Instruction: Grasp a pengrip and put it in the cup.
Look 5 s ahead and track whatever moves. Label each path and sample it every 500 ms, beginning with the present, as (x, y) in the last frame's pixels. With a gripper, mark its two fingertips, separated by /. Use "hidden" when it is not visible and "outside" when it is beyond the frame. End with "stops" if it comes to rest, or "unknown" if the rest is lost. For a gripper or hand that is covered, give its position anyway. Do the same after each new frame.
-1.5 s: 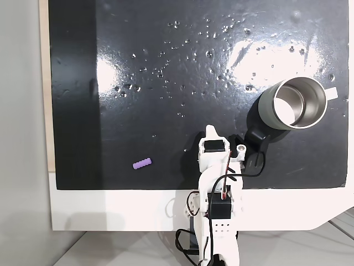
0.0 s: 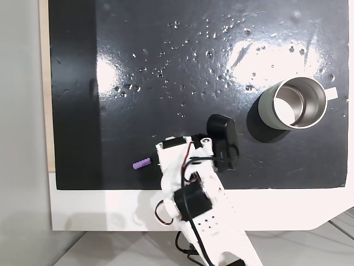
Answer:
gripper: (172, 143)/(172, 143) (150, 160)/(145, 138) (144, 167)/(138, 145) (141, 173)/(133, 154) (142, 174)/(135, 160) (147, 169)/(143, 160) (151, 168)/(151, 168) (152, 144)/(152, 143) (212, 127)/(211, 126) (280, 110)/(280, 109) (318, 83)/(318, 82)

